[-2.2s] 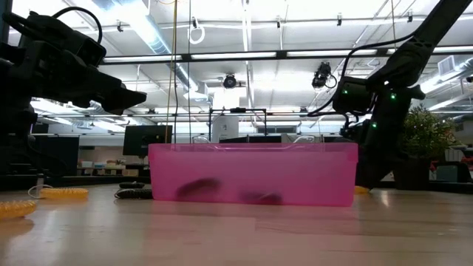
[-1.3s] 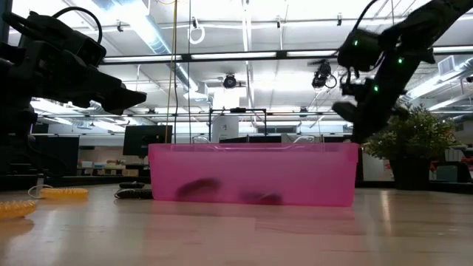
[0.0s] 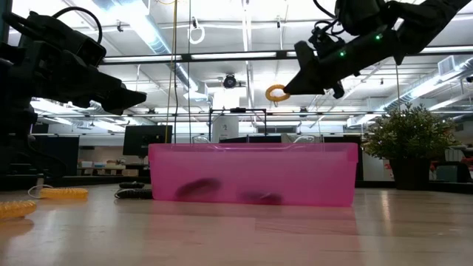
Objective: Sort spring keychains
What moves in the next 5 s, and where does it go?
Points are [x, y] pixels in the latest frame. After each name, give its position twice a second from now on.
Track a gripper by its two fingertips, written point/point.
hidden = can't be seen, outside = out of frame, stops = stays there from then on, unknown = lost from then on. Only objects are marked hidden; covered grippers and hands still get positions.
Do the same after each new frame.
robot's left gripper: [145, 98]/[120, 84] [145, 98]/[120, 84] [145, 98]/[120, 84] [145, 98]/[120, 84] [145, 98]/[120, 84] [145, 98]/[120, 84] [145, 98]/[120, 84] [145, 98]/[120, 84] [145, 99]/[121, 82] [142, 99]/[117, 78] [137, 96]/[107, 71]
robot's right gripper: [283, 90]/[285, 91] [282, 91]/[286, 94] [276, 79]/[283, 84] [274, 74]/[282, 82] [274, 50]/[280, 62] [298, 15]/[295, 32] outside/[357, 14] outside/[378, 6] outside/[390, 4] [408, 14]/[392, 27] [407, 57]/[391, 65]

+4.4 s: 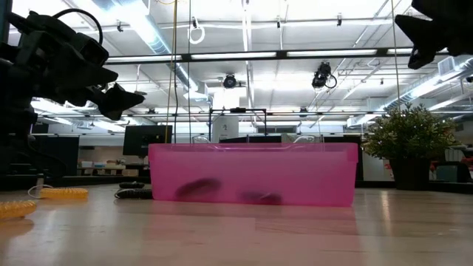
orange spring keychain: [63, 193] [63, 193] [63, 193] [63, 193] [63, 193] [64, 193] [64, 193] [51, 194] [43, 184] [93, 140] [187, 78]
robot's left gripper: [142, 99]/[117, 78] [139, 97]/[111, 74] [128, 87]/[89, 56] [101, 37]/outside [109, 93]/[63, 71] [106, 143]/[65, 142] [85, 188]/[50, 194] [63, 204]/[36, 210] [15, 197]/[14, 197] [109, 137]/[108, 137] [185, 72]/[185, 72]
robot's right gripper: [410, 5]/[394, 19] [407, 50]/[391, 59] [414, 87]/[396, 94] [415, 92]/[398, 98] stops

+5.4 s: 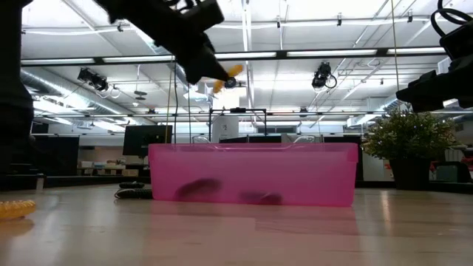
orange spring keychain: [228, 78] [241, 91] [239, 101] [237, 105] hidden hidden hidden hidden hidden hidden hidden
robot's left gripper: [227, 76]/[227, 76] [245, 91]/[245, 91] [238, 102]/[240, 101] [232, 109]/[238, 106] [228, 117]/[232, 112] [218, 122]/[217, 110] [195, 113]/[182, 93] [100, 117]/[59, 91] [15, 102]/outside [23, 186]/outside [25, 217]/outside

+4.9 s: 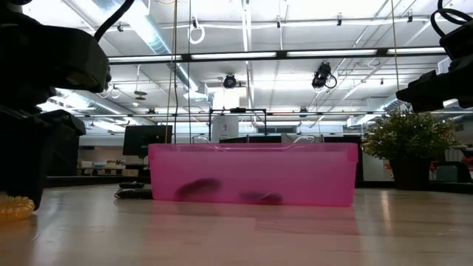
orange spring keychain: [12, 208] [10, 207] [11, 210] [25, 198] [113, 119] [194, 95] [248, 81] [248, 90] [252, 104] hidden hidden
robot's left gripper: [24, 217]/outside [8, 223]/outside outside [30, 202]/[24, 203] [143, 112]/[140, 112] [245, 59]/[245, 60] [247, 79]/[248, 80] [246, 87]/[247, 88] [249, 90]/[252, 91] [242, 95]/[251, 96] [199, 112]/[204, 113]

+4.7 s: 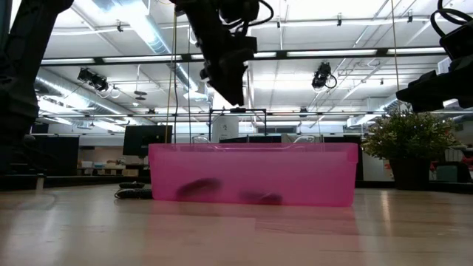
black spring keychain: [137, 194] [137, 194] [138, 194] [142, 194] [144, 194] [144, 194] [144, 194] [141, 194] [127, 192] [126, 183] [152, 144]
robot's left gripper: [234, 104]/[241, 104] [187, 112]/[190, 113] [148, 140]/[144, 145] [128, 178]/[120, 185] [132, 186]/[126, 193] [145, 172]/[139, 178] [153, 169]/[149, 177] [143, 188]/[139, 196] [133, 197]/[132, 198] [123, 185]/[122, 186] [152, 137]/[152, 137]

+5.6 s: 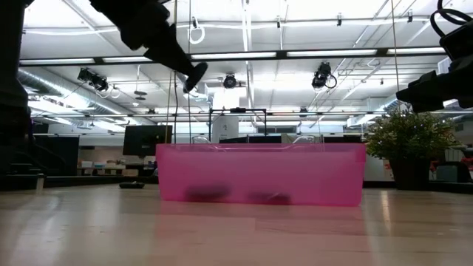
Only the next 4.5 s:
black spring keychain: [195, 78] [220, 94] [228, 106] [229, 117] [227, 128] [221, 158] [214, 192] stops
robot's left gripper: [195, 74]/[195, 74] [218, 94]/[218, 94] [235, 103]/[235, 103] [229, 116]/[229, 115] [226, 124]/[227, 119] [216, 141]/[217, 138] [204, 144]/[204, 143] [185, 136]/[182, 137] [141, 120]/[144, 124] [131, 133]/[134, 139]

